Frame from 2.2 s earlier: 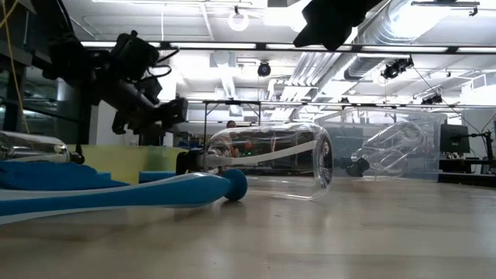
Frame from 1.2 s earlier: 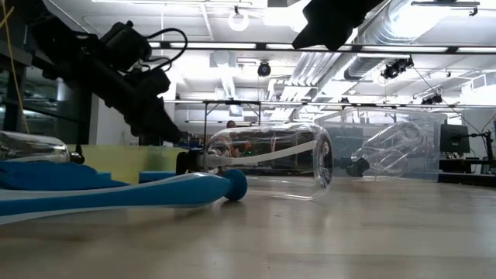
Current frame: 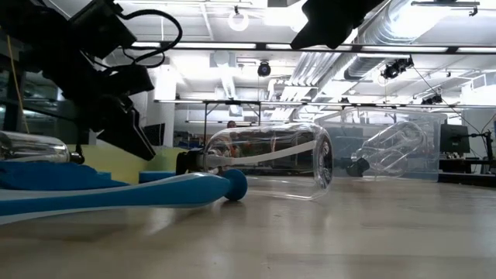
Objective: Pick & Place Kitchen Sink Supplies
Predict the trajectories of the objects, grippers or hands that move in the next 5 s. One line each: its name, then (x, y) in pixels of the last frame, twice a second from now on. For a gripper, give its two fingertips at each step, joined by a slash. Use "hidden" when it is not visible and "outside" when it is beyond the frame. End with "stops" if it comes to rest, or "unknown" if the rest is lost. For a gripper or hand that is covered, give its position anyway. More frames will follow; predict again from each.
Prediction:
blue sponge: (161, 177) (161, 177) (172, 160) (191, 130) (210, 100) (219, 68) (231, 55) (240, 53) (242, 57) stops
robot's left gripper: (153, 155)/(152, 158) (152, 170)/(150, 175) (150, 183)/(149, 188) (149, 187)/(149, 187) (195, 131)/(195, 131) (214, 71)/(214, 71) (222, 54)/(222, 54) (238, 63)/(238, 63) (240, 64)/(240, 64) stops
robot's right gripper: (294, 46)/(304, 38) (293, 46)/(304, 38) (294, 48)/(304, 40) (296, 51)/(307, 43) (281, 65)/(292, 67) (252, 25)/(265, 40) (292, 13)/(297, 34) (270, 19)/(280, 37) (262, 36)/(272, 54) (260, 36)/(268, 55) (248, 37)/(258, 54)

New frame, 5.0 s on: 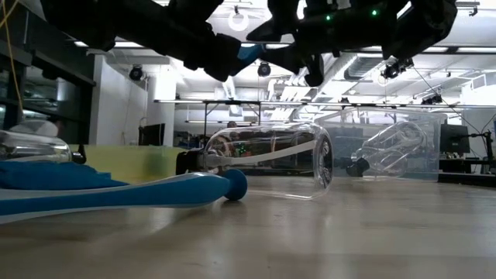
blue sponge: (242, 57) (243, 57) (243, 56) (248, 61) (258, 84) (270, 98) (274, 100) (272, 96) (270, 91) stops
robot's left gripper: (241, 65)/(241, 65) (244, 64)/(244, 64) (245, 64)/(245, 64) (242, 66)/(251, 70) (230, 61)/(244, 69) (236, 76)/(243, 78) (239, 87)/(242, 84) (240, 87)/(241, 83) (243, 81)/(245, 77) (243, 81)/(244, 80) (243, 81)/(243, 81)
robot's right gripper: (248, 37)/(258, 54) (247, 44)/(256, 58) (251, 52)/(251, 53) (251, 54)/(251, 54) (274, 78)/(274, 78) (289, 88)/(289, 88) (292, 85)/(292, 85) (292, 85)/(292, 85) (289, 79)/(289, 79) stops

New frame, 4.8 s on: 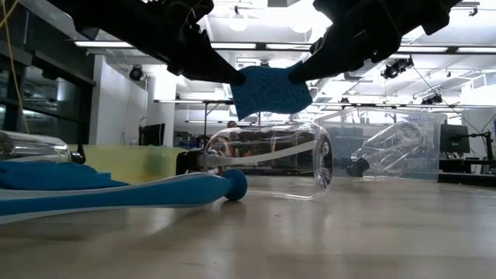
blue sponge: (271, 91) (271, 92) (248, 92) (219, 97) (191, 104) (160, 102) (143, 120) (146, 133) (150, 150) (150, 160) (150, 161)
robot's left gripper: (243, 81)/(243, 81) (243, 82)/(243, 82) (230, 83)/(230, 83) (196, 73)/(196, 73) (193, 90)/(193, 90) (151, 95)/(151, 95) (134, 112)/(134, 112) (137, 125)/(137, 125) (142, 141)/(142, 141) (142, 151)/(142, 151) (139, 151)/(145, 152)
robot's right gripper: (289, 79)/(289, 79) (287, 69)/(285, 73) (291, 41)/(291, 51) (303, 44)/(304, 55) (304, 47)/(305, 58) (307, 53)/(308, 63) (299, 67)/(301, 75) stops

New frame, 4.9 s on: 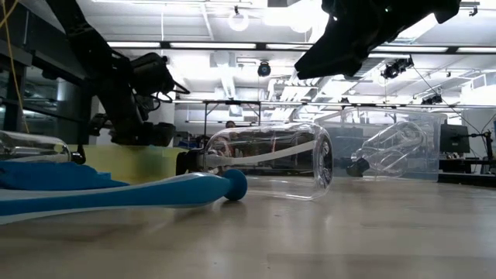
robot's left gripper: (140, 151)/(145, 152) (139, 150)/(148, 152) (154, 136)/(163, 138) (195, 50)/(203, 47) outside outside (173, 20)/(180, 17) (171, 21)/(178, 18) (170, 25)/(177, 21) (169, 27)/(176, 23) (162, 46)/(169, 44)
robot's right gripper: (295, 68)/(298, 76) (295, 68)/(298, 76) (297, 64)/(299, 74) (299, 60)/(301, 71) (303, 58)/(303, 70) (302, 52)/(302, 66) (287, 26)/(286, 44) (243, 49)/(247, 63) (232, 45)/(237, 60) (218, 65)/(226, 79) (208, 89)/(217, 101)

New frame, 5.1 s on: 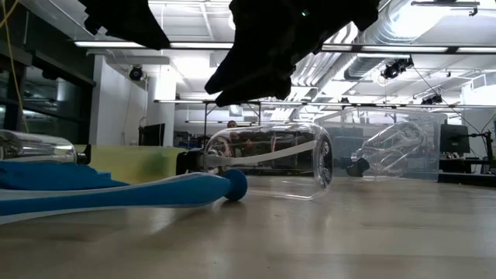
clear soap dispenser with black pump: (260, 161) (260, 161) (260, 161) (260, 161) (271, 161) (279, 161) (280, 161) (278, 158) (286, 127) (312, 93) (345, 80)
robot's left gripper: (162, 46)/(169, 43) (158, 43)/(165, 41) (153, 34)/(159, 31) (152, 35)/(159, 32) (152, 35)/(158, 32) (152, 36)/(158, 33) (152, 36)/(158, 34) (152, 36)/(158, 34) (147, 50)/(154, 47) stops
robot's right gripper: (208, 90)/(217, 102) (200, 85)/(211, 98) (190, 129)/(202, 136) (189, 146)/(206, 156) (190, 160)/(208, 167) (207, 170)/(214, 173) (212, 172)/(214, 172) (214, 172)/(217, 171) (220, 132)/(223, 130) (261, 102)/(262, 98) (290, 76)/(295, 73)

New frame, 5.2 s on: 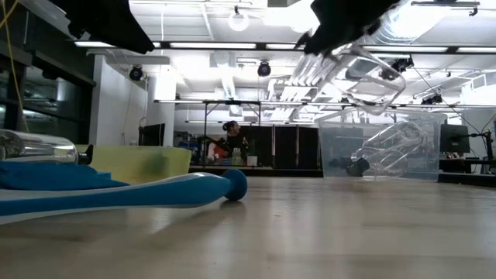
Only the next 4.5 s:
clear soap dispenser with black pump: (359, 74) (367, 80) (363, 79) (361, 73) (362, 80) (359, 104) (354, 122) (350, 128) stops
robot's right gripper: (306, 52)/(312, 51) (343, 42)/(351, 46) (349, 42)/(356, 48) (356, 33)/(363, 39) (368, 45)/(376, 51) (367, 81)/(374, 87) (366, 93)/(374, 100) (362, 93)/(371, 100) (362, 86)/(373, 93) (357, 89)/(369, 96)

